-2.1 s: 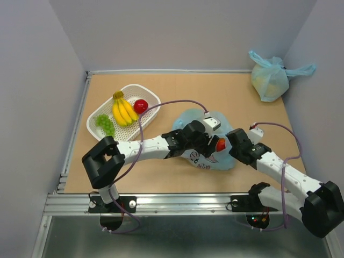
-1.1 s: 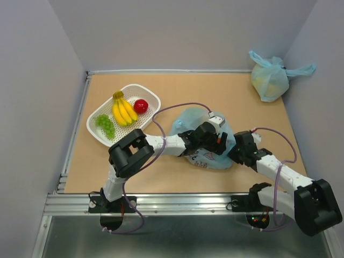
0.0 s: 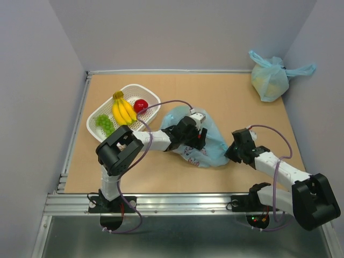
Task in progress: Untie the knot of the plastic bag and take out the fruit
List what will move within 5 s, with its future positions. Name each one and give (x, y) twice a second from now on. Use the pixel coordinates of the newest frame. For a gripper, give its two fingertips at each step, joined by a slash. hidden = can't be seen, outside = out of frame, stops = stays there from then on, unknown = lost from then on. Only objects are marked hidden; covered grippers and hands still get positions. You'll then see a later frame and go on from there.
red-orange mango: (198, 138) (191, 136) (195, 137) (196, 137) (200, 138) (205, 138) (206, 137) (201, 130) (168, 96) (118, 119) (118, 131)
robot's left gripper: (193, 138)/(204, 144) (185, 135)/(196, 140) (188, 136)/(198, 142) (188, 135)/(199, 142) (188, 135)/(199, 141) (195, 134)/(205, 141) (200, 135)/(208, 143) (198, 132)/(206, 140) (164, 101)/(176, 104) (105, 124)/(115, 116) (107, 124)/(120, 114)
robot's right gripper: (226, 155)/(226, 155) (228, 154)/(228, 154) (211, 128)/(226, 129) (202, 139)/(215, 137) (216, 137)/(216, 137) (221, 140)/(221, 140) (220, 140)/(220, 140) (224, 139)/(224, 139) (226, 137)/(226, 137) stops

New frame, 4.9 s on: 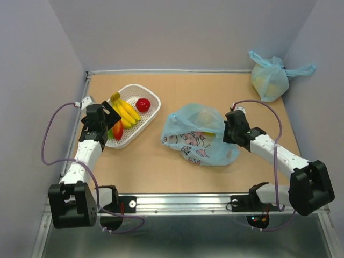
light blue plastic bag with cartoon print: (200, 135) (200, 135) (204, 137) (205, 137) (206, 136) (198, 131) (210, 134) (209, 134) (209, 135) stops
round yellow-orange peach: (206, 118) (206, 118) (206, 118) (204, 120) (202, 122) (188, 132) (188, 138) stops
yellow-green starfruit: (209, 131) (209, 131) (209, 131) (207, 132) (207, 130) (200, 139) (199, 141) stops
robot's left gripper: (103, 124)/(116, 114) (163, 121)/(178, 123) (188, 132)/(200, 141) (182, 133)/(196, 140) (180, 147)/(193, 153) (177, 145)/(191, 150) (176, 146)/(189, 150) (176, 137)/(192, 139) (175, 131)/(191, 132) stops
robot's right gripper: (226, 137)/(226, 137) (226, 137)/(226, 137) (219, 137)/(231, 137) (205, 117)/(221, 113) (212, 116)/(212, 116) (197, 117)/(197, 117) (222, 124)/(222, 124) (220, 127)/(220, 127) (214, 125)/(219, 126) (201, 111)/(215, 105) (190, 126)/(198, 119)

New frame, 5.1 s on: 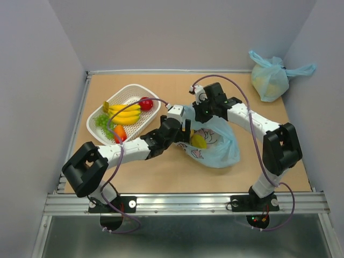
light blue plastic bag with cartoon print: (209, 137) (206, 133) (202, 132) (204, 130) (204, 131) (204, 133) (203, 133) (204, 133) stops
round yellow-orange peach: (188, 135) (187, 129) hidden (187, 125) (163, 124) (123, 123) (129, 127) hidden (129, 126) stops
yellow-green starfruit: (198, 141) (197, 139) (196, 138) (195, 137) (195, 138) (195, 139) (195, 139) (195, 139) (195, 140) (195, 140) (194, 134)
robot's left gripper: (174, 128)/(190, 131) (174, 127)/(189, 130) (181, 123)/(195, 126) (177, 129)/(191, 133) (162, 108)/(176, 110) (116, 125)/(129, 118) (116, 127)/(132, 120) (172, 120)/(188, 122) (186, 133)/(201, 133) (188, 139)/(202, 140) (189, 134)/(201, 136)
robot's right gripper: (194, 120)/(194, 120) (195, 108)/(195, 108) (194, 109)/(194, 109) (198, 109)/(198, 109) (202, 111)/(202, 111) (205, 115)/(205, 115) (204, 115)/(204, 115) (206, 114)/(206, 114) (208, 113)/(208, 113) (207, 116)/(207, 116) (208, 116)/(208, 116)

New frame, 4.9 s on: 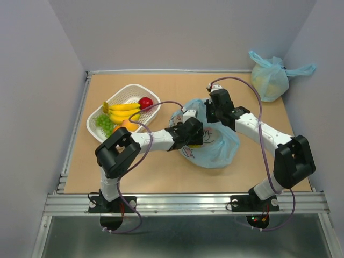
light blue plastic bag with cartoon print: (205, 134) (209, 134) (209, 134) (208, 134) (202, 137) (199, 143) (204, 146) (206, 148) stops
round yellow-orange peach: (130, 125) (129, 127) (130, 127) (134, 125) (137, 120) stops
yellow-green starfruit: (195, 141) (190, 114) (121, 124) (123, 129) (125, 128) hidden (128, 129) stops
round green fruit: hidden hidden hidden hidden (200, 133) (196, 153) (197, 153) (197, 154) (196, 153) hidden (185, 120)
robot's left gripper: (189, 138)/(201, 139) (184, 115)/(197, 117) (115, 120)/(125, 113) (108, 127)/(123, 118) (120, 117)/(137, 113) (156, 116)/(171, 121) (192, 127)/(206, 136) (195, 141)/(209, 148) (192, 147)/(206, 154) (194, 147)/(206, 154) (166, 103)/(181, 106)
robot's right gripper: (208, 116)/(208, 116) (210, 117)/(210, 117) (211, 117)/(211, 117) (211, 116)/(211, 116) (207, 105)/(207, 105) (211, 122)/(211, 122) (210, 125)/(210, 125) (212, 133)/(212, 133) (213, 134)/(213, 134) stops

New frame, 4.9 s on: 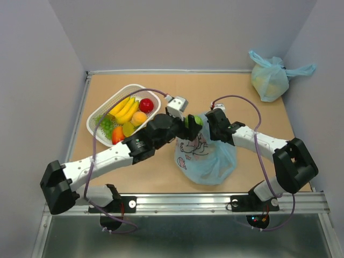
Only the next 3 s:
light blue plastic bag with cartoon print: (206, 150) (207, 146) (209, 142) (221, 126) (265, 129) (267, 135) (267, 135)
round green fruit: (194, 122) (146, 111) (124, 107) stops
robot's left gripper: (188, 120)/(201, 126) (121, 104)/(135, 100) (115, 114)/(132, 108) (96, 104)/(116, 97) (63, 118)/(84, 107) (36, 153)/(58, 140) (45, 159)/(65, 148)
robot's right gripper: (214, 134)/(215, 134) (217, 130)/(217, 130) (224, 126)/(224, 126) (254, 107)/(254, 107) (270, 109)/(291, 116) (267, 116)/(290, 120) (273, 129)/(293, 130)

